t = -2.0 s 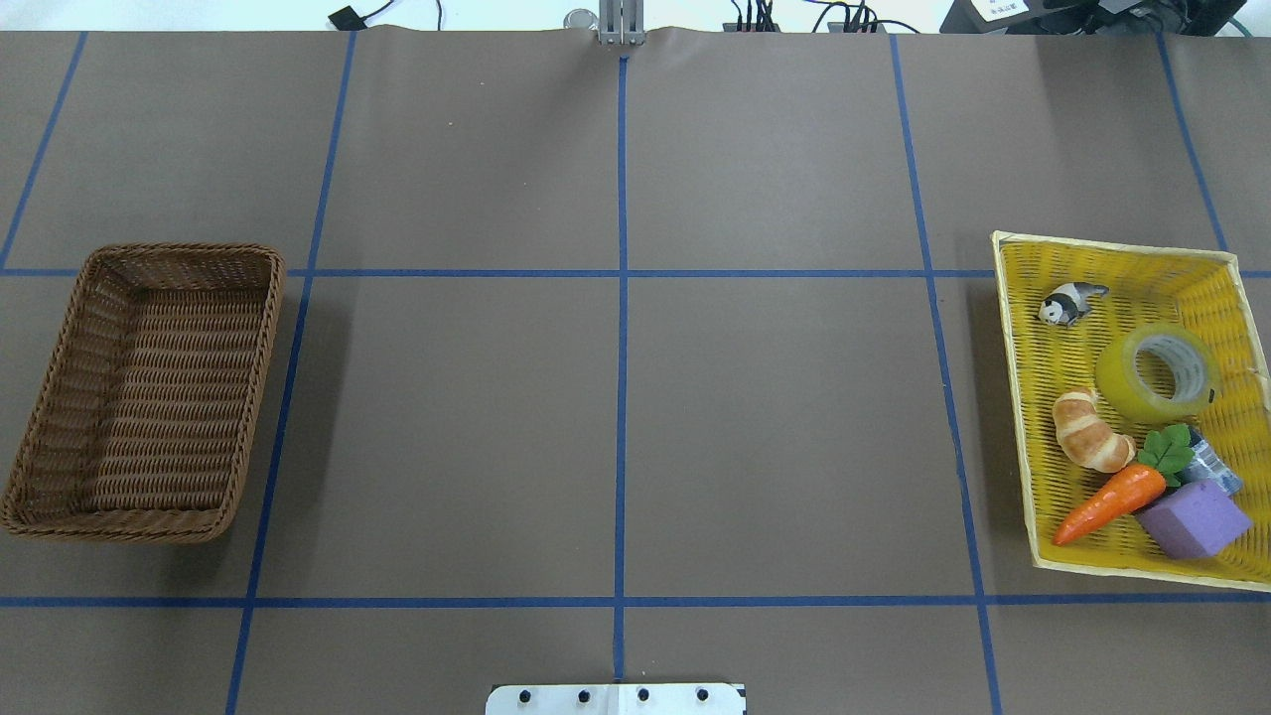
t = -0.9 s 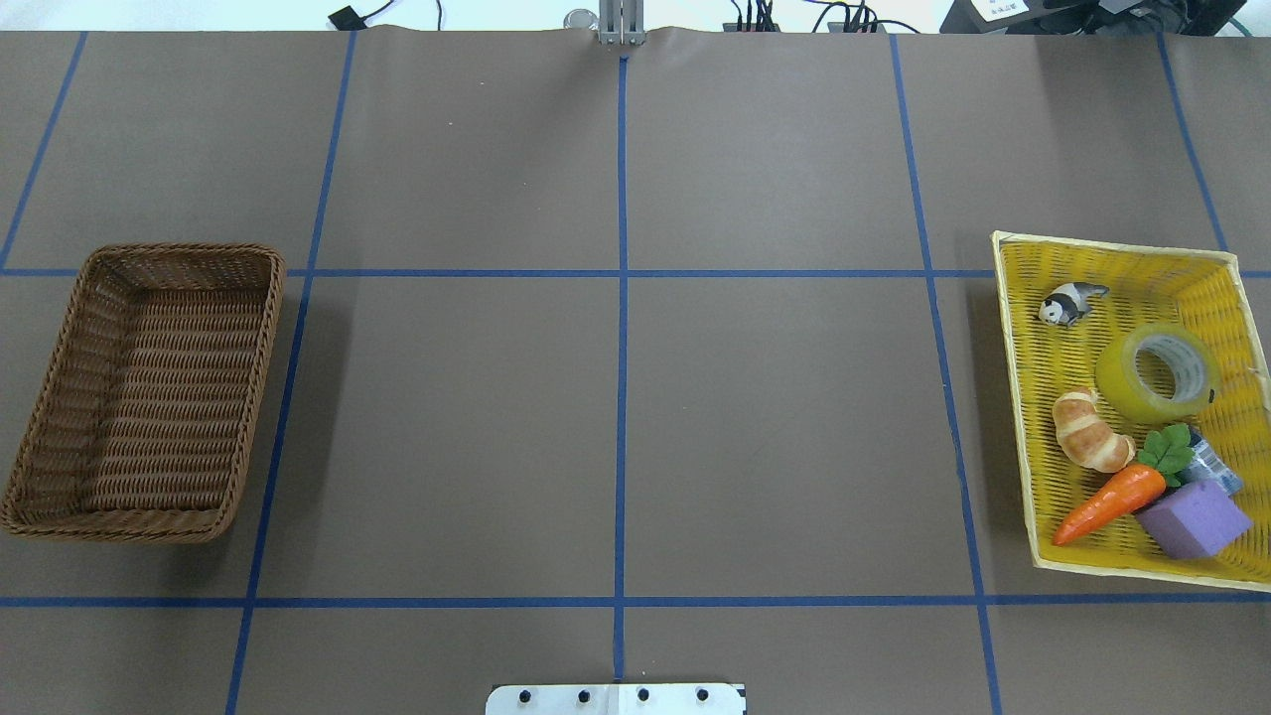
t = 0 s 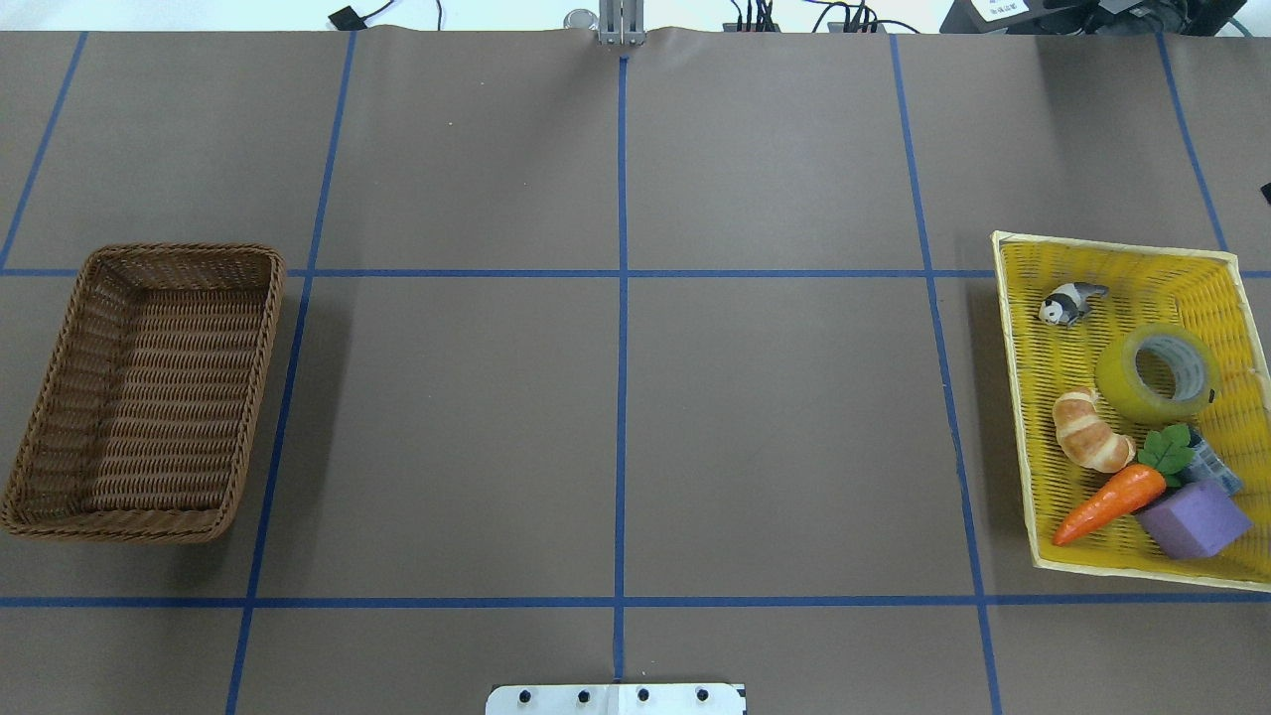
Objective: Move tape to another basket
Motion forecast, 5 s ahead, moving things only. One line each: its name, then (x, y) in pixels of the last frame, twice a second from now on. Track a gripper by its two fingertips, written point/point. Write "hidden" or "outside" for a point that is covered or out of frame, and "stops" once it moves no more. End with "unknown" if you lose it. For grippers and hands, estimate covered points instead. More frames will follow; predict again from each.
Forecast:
yellow tape roll: (1158, 373) (1158, 373) (1158, 373) (1158, 373) (1158, 373) (1158, 373) (1153, 370) (1155, 343) (1120, 262) (997, 175) (815, 199)
robot's right gripper: outside (1183, 244)/(1239, 212) (1168, 291)/(1211, 254) (1156, 326)/(1195, 289) (1151, 360)/(1188, 322) (1151, 371)/(1186, 335) (1156, 360)/(1168, 345) (1166, 331)/(1172, 320) (1134, 255)/(1142, 246) (1023, 166)/(1035, 162) (836, 203)/(849, 203)

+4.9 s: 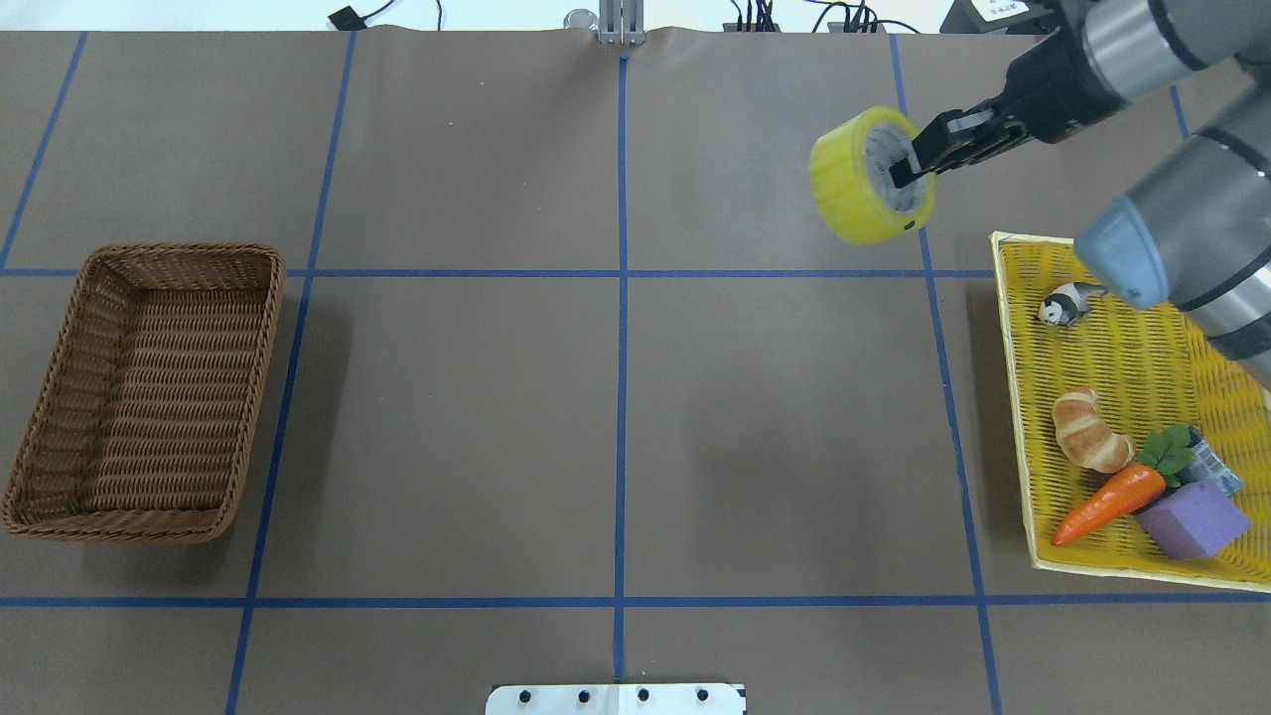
yellow tape roll: (872, 177) (686, 248) (578, 292) (563, 310) (549, 327) (535, 354) (525, 378) (510, 377) (463, 346) (416, 314) (294, 316)
robot's left gripper: outside (78, 178)/(128, 137) (256, 191)/(288, 124) (370, 241)/(363, 162) (466, 317)/(419, 238) (507, 348)/(457, 268) (519, 361)/(478, 292) (516, 347)/(505, 328) (494, 359)/(483, 341) (433, 287)/(431, 271) (318, 296)/(324, 287)
robot's right gripper: (891, 182)/(903, 180) (709, 260)/(722, 262) (607, 309)/(620, 317) (581, 334)/(594, 344) (574, 347)/(586, 357) (564, 376)/(576, 385) (557, 402)/(570, 411) (546, 393)/(580, 421) (582, 367)/(630, 411) (743, 238)/(787, 270) (895, 104)/(953, 125)

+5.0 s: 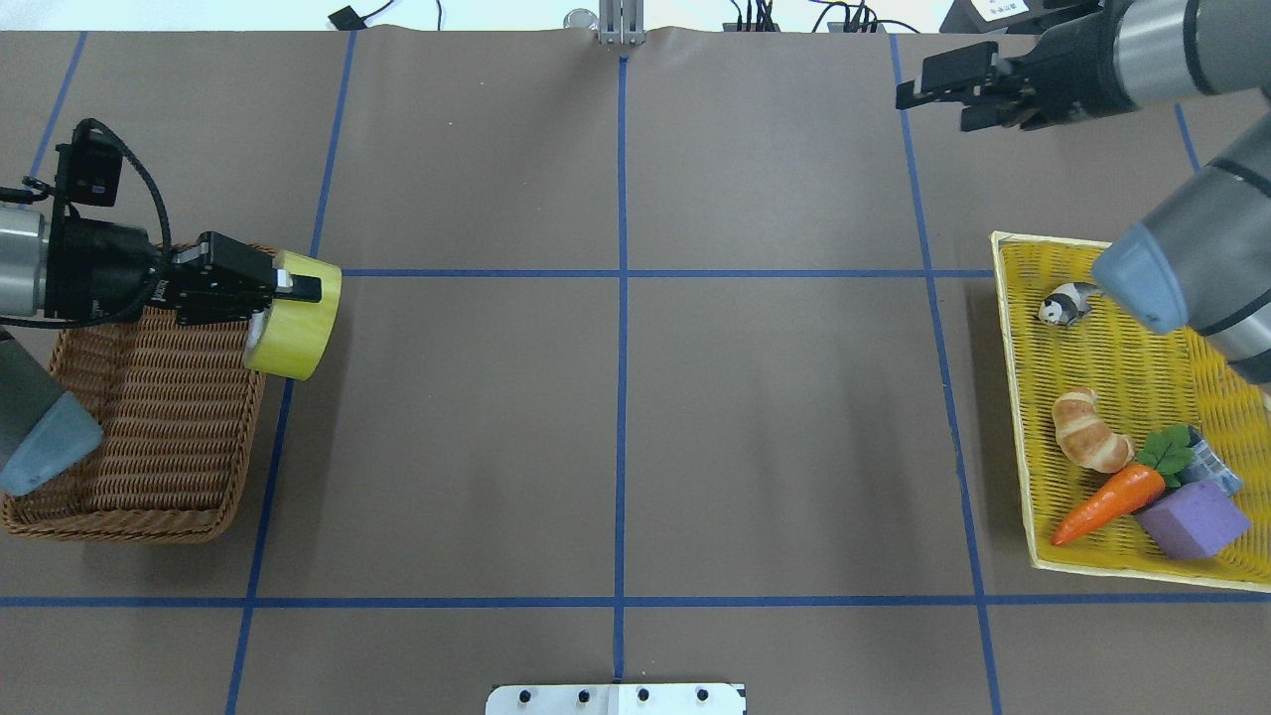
yellow tape roll: (294, 316) (230, 321) (189, 322) (161, 318) (160, 321) (171, 326) (177, 327) stops
robot's left gripper: (318, 296)/(324, 287) (254, 309)/(264, 305) (220, 320)/(232, 319) (195, 316)/(209, 317) (175, 312)/(190, 314) (139, 295)/(191, 304) (29, 268)/(99, 286) outside outside outside outside
robot's right gripper: (895, 104)/(953, 125) (1039, 93)/(1113, 81) (1177, 145)/(1255, 111) (1234, 201)/outside (1229, 219)/outside (1238, 219)/outside outside outside outside outside outside

